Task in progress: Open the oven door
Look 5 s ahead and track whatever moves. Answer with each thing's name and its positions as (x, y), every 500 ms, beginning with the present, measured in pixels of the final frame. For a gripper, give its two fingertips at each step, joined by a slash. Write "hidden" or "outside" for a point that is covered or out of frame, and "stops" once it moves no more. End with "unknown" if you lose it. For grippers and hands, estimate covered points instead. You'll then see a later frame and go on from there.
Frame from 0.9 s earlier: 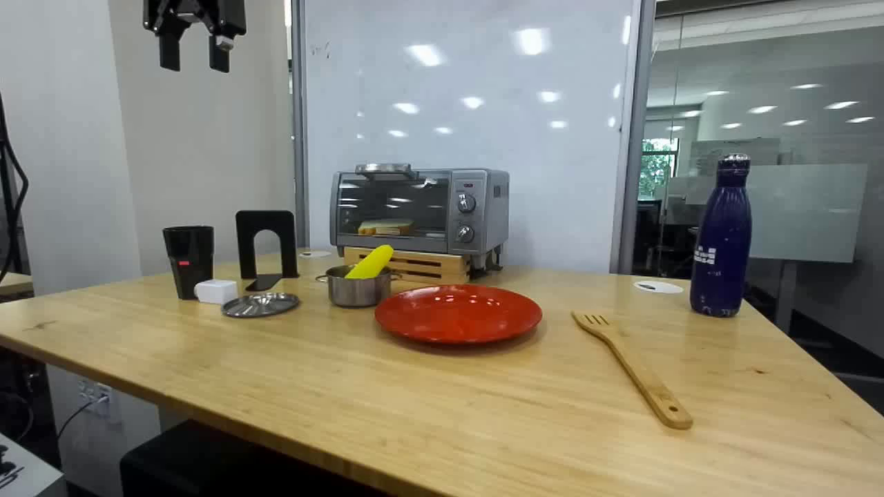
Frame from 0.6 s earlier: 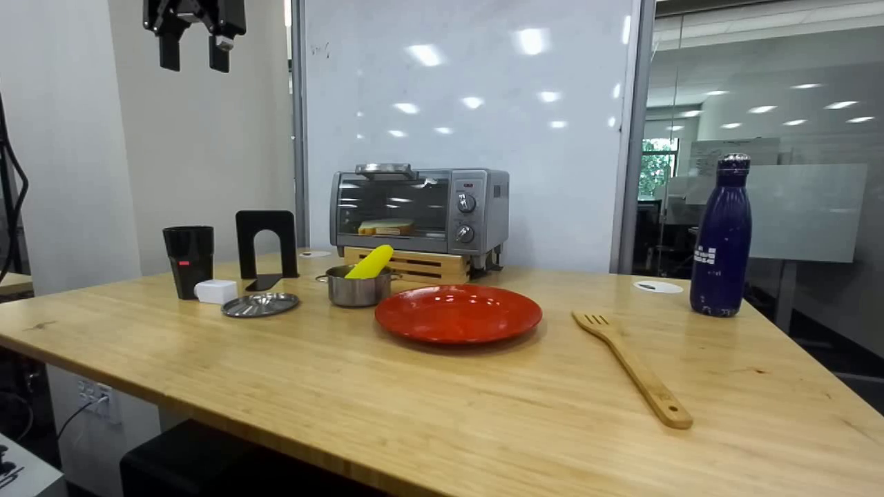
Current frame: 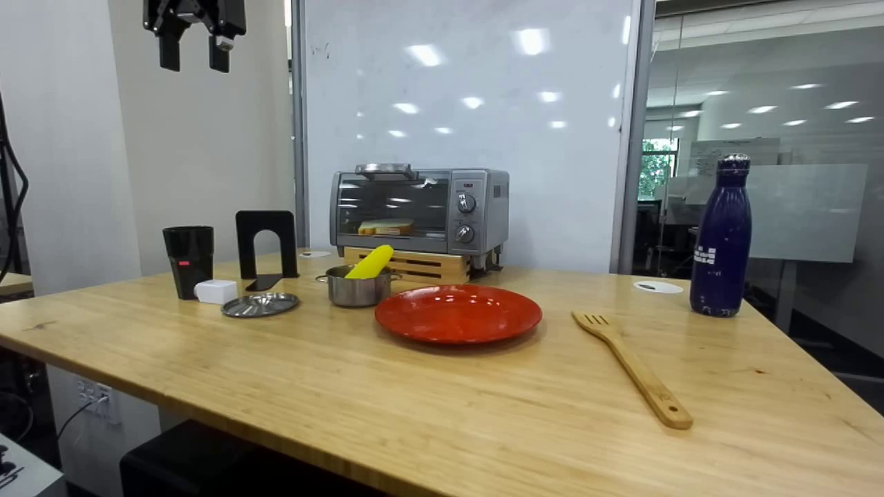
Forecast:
black robot gripper: (170, 69)/(220, 70) (212, 76)/(270, 65) (312, 94)/(367, 68) (343, 121)/(391, 95) (344, 121)/(391, 95) (347, 128)/(391, 106) (348, 145)/(387, 126) (349, 163)/(384, 145) (351, 171)/(384, 156) (354, 176)/(387, 162) (347, 181)/(380, 167)

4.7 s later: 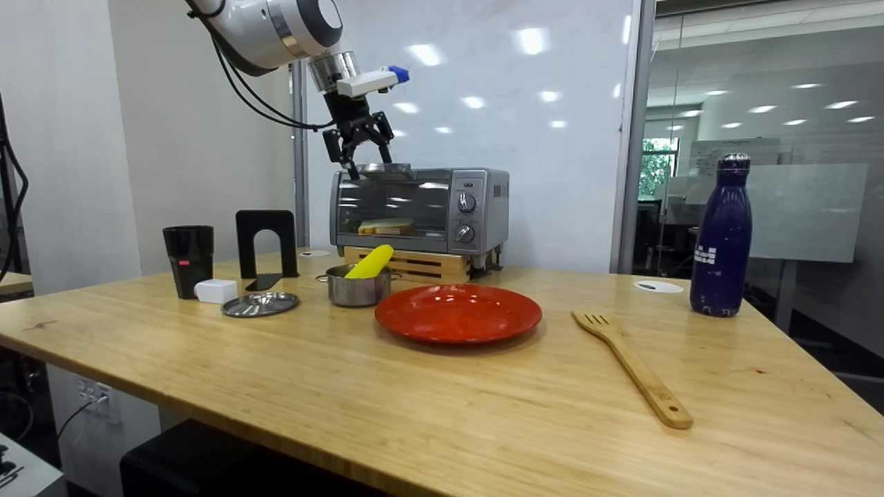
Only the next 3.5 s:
glass toaster oven door: (392, 206) (389, 206) (385, 207) (382, 209) (378, 211) (365, 236) stops
black robot gripper: (355, 178)/(388, 164) (340, 183)/(374, 168) (325, 188)/(359, 173) (314, 189)/(352, 177) (304, 191)/(344, 182) (287, 190)/(329, 183) (275, 182)/(320, 175) (267, 136)/(322, 127)

